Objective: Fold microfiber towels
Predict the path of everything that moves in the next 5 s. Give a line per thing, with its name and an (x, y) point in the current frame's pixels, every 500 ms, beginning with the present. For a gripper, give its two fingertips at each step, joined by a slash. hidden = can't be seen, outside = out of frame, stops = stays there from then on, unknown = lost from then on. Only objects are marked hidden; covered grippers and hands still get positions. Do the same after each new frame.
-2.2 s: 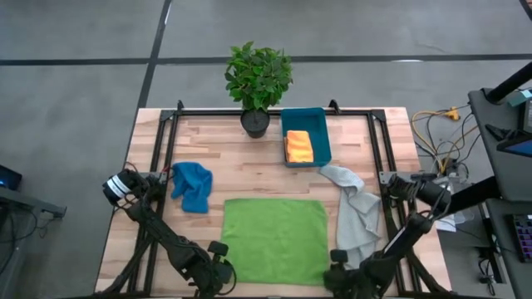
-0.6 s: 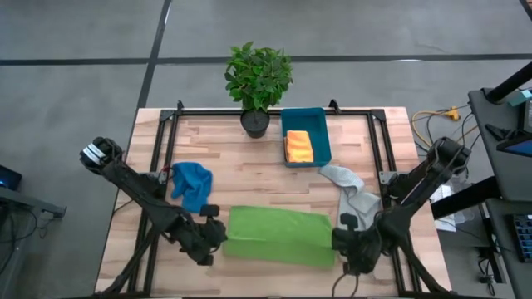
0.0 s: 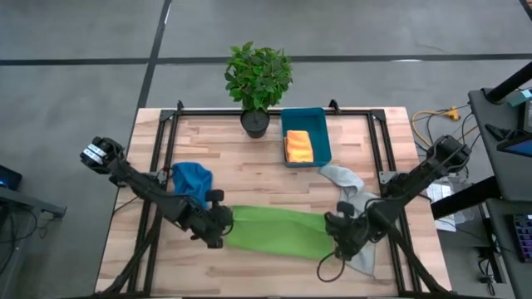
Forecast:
green microfiber towel: (278, 232) (277, 228) (276, 225) (275, 223) (275, 223) (275, 223) (274, 227) (273, 233) (271, 237) (264, 232) (266, 227)
robot's left gripper: (232, 218)/(232, 218) (230, 213)/(230, 213) (231, 206)/(231, 206) (231, 194)/(232, 197) (236, 192)/(238, 201) (234, 208)/(234, 208) (225, 223)/(225, 223) (229, 257)/(229, 257) (239, 269)/(239, 269) (248, 266)/(248, 266) (261, 259)/(261, 259)
robot's right gripper: (329, 234)/(329, 234) (327, 226)/(327, 226) (329, 219)/(329, 219) (327, 215)/(328, 211) (314, 214)/(317, 209) (308, 226)/(308, 226) (302, 215)/(303, 215) (292, 199)/(292, 199) (284, 204)/(284, 204) (266, 190)/(266, 190) (273, 176)/(273, 176)

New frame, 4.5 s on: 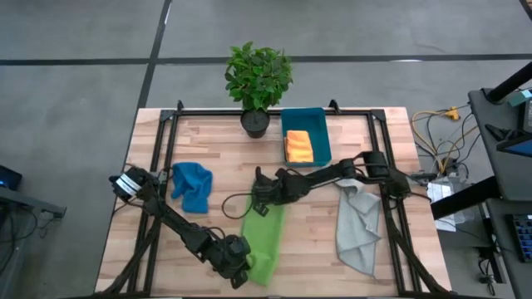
robot's left gripper: (248, 266)/(248, 266) (261, 259)/(261, 259) (245, 261)/(245, 261) (239, 257)/(233, 261) (245, 259)/(234, 262) (248, 253)/(241, 256) (241, 256)/(241, 256) (240, 257)/(240, 257) stops
robot's right gripper: (266, 190)/(266, 190) (273, 176)/(273, 176) (280, 221)/(280, 221) (282, 233)/(282, 233) (279, 236)/(279, 236) (279, 237)/(279, 237) (275, 246)/(275, 246) (272, 278)/(271, 270) (283, 268)/(279, 260) (276, 268)/(274, 263) (272, 267)/(272, 266)

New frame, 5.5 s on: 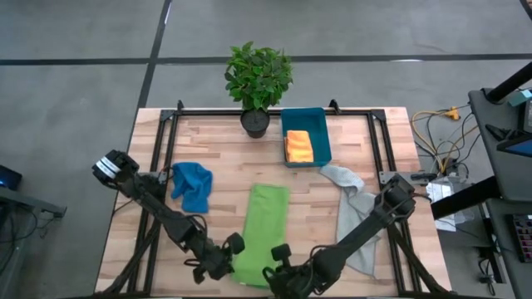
green microfiber towel: (263, 236) (264, 238) (265, 230) (267, 223) (267, 218) (267, 214) (267, 209) (269, 205) stops
robot's left gripper: (233, 272)/(233, 272) (235, 271)/(235, 271) (237, 262)/(237, 262) (246, 241)/(246, 241) (251, 218)/(251, 218) (252, 203)/(252, 203) (252, 195)/(252, 195) (252, 186)/(252, 187) (252, 175)/(254, 180) (252, 209)/(250, 214) (250, 215)/(246, 223)
robot's right gripper: (273, 280)/(273, 280) (275, 282)/(275, 282) (276, 269)/(276, 269) (287, 243)/(287, 243) (288, 226)/(288, 226) (285, 210)/(285, 210) (287, 204)/(287, 204) (290, 196)/(291, 196) (287, 182)/(291, 179) (283, 228)/(283, 219) (278, 237)/(278, 224)

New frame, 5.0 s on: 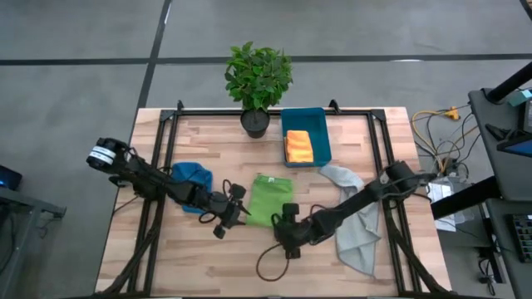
green microfiber towel: (270, 202) (270, 203) (267, 212) (263, 223) (261, 227) (261, 223) (261, 217) (261, 210) (261, 208) (263, 204) (264, 201)
robot's left gripper: (250, 215)/(246, 223) (253, 217)/(249, 227) (248, 227)/(248, 227) (240, 241)/(240, 241) (244, 226)/(244, 226) (248, 219)/(248, 219) (249, 212)/(249, 212) (251, 204)/(251, 204) (251, 200)/(251, 200) (251, 183)/(252, 186) (253, 176)/(255, 186)
robot's right gripper: (278, 237)/(278, 224) (278, 234)/(280, 222) (278, 232)/(278, 232) (270, 252)/(270, 252) (274, 238)/(274, 238) (276, 230)/(276, 230) (277, 211)/(279, 208) (267, 223)/(270, 216) (271, 214)/(275, 206) (274, 212)/(278, 203) (272, 203)/(277, 195)

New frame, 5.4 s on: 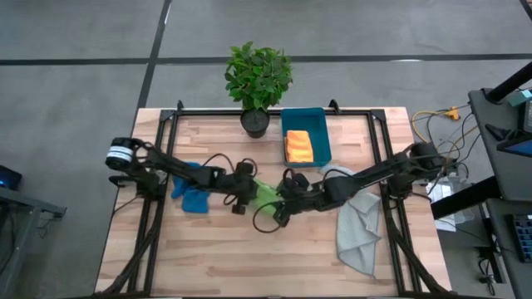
green microfiber towel: (265, 199) (265, 202) (264, 205) (264, 208) (265, 208) (266, 208) (266, 209) (266, 209) (266, 209) (265, 211) (263, 213)
robot's left gripper: (257, 186)/(256, 196) (258, 167)/(259, 176) (248, 169)/(250, 177) (245, 192)/(248, 201) (245, 193)/(249, 201) stops
robot's right gripper: (271, 204)/(276, 195) (274, 223)/(280, 219) (276, 217)/(281, 221) (274, 217)/(280, 221) (275, 218)/(282, 222) (275, 213)/(281, 217) (272, 217)/(278, 221) (266, 248)/(265, 236) (274, 227)/(273, 218) (272, 215)/(271, 206) (271, 213)/(271, 213)

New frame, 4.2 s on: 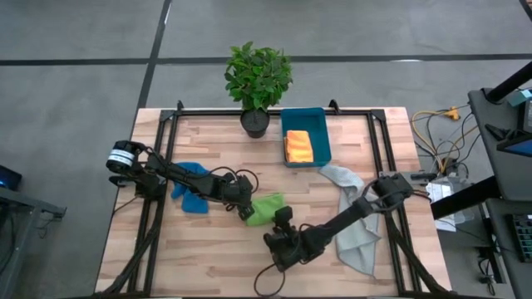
green microfiber towel: (266, 209) (264, 212) (262, 214) (267, 205) (283, 176) (299, 148) (298, 142) (293, 141) (292, 142) (305, 138) (308, 134)
robot's left gripper: (244, 197)/(248, 204) (244, 197)/(249, 204) (247, 193)/(249, 201) (233, 175)/(234, 181) (236, 190)/(236, 197) (262, 213)/(261, 220) (271, 207)/(271, 214) (272, 204)/(272, 210) stops
robot's right gripper: (274, 224)/(273, 216) (272, 212)/(271, 204) (272, 213)/(272, 213) (273, 210)/(273, 209) (289, 179)/(289, 179) (304, 149)/(304, 149) (290, 140)/(290, 140) (288, 142)/(288, 142) (299, 146)/(299, 146) (305, 141)/(305, 141) (314, 133)/(314, 133)

